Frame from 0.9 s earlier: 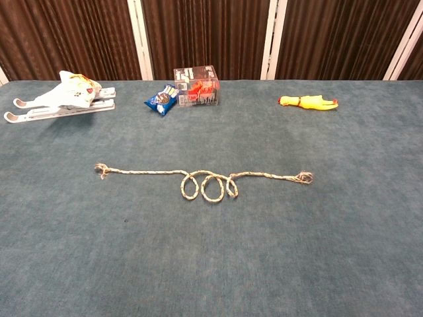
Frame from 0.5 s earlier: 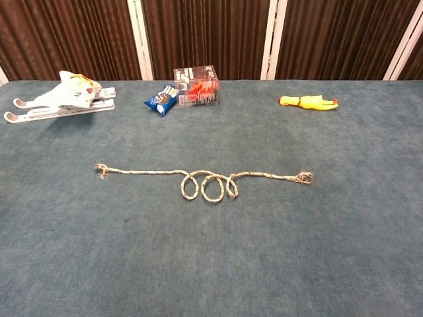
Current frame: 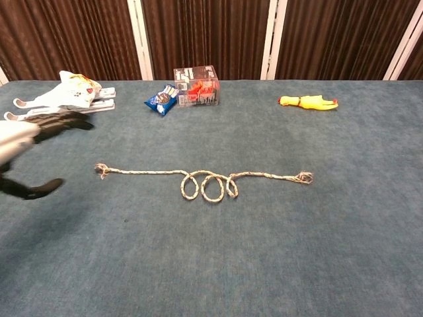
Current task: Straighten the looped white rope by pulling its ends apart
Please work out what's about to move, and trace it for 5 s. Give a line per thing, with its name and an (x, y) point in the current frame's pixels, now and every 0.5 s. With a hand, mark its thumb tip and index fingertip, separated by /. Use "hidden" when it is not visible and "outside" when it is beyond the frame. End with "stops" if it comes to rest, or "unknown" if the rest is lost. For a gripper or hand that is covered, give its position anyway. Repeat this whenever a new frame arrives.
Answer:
white rope: (206, 180) (206, 180) (206, 180) (206, 180) (205, 179) (203, 178) (200, 177) (198, 176) (197, 176) stops
left robot hand: (62, 181)/(93, 127) (109, 178)/(125, 156) (106, 173)/(113, 163) (107, 173)/(110, 168) (105, 173)/(106, 169) (97, 164)/(99, 161) (86, 159)/(87, 155) (82, 155)/(83, 152) (80, 153)/(82, 150) (78, 152)/(80, 149) (73, 148)/(75, 145)
right robot hand: outside outside outside outside outside (405, 209)/(355, 147) (336, 190)/(309, 157) (307, 183)/(296, 171) (303, 182)/(298, 176) (303, 181)/(299, 177) (306, 173)/(304, 169)

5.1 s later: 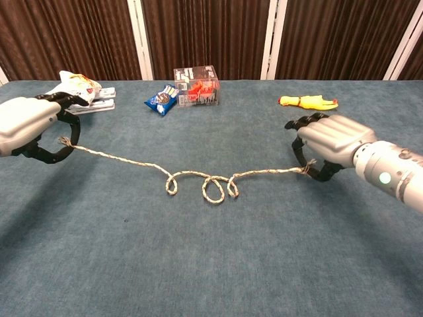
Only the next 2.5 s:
white rope: (194, 173) (199, 160) (211, 142) (221, 151) (225, 172) (227, 180)
left robot hand: (72, 147)/(73, 144) (24, 142)/(26, 138) (0, 150)/(0, 146) (2, 167)/(7, 159) (9, 179)/(24, 162) (12, 148)/(12, 115)
right robot hand: (307, 171)/(305, 167) (373, 141)/(370, 137) (412, 127)/(409, 123) outside outside outside

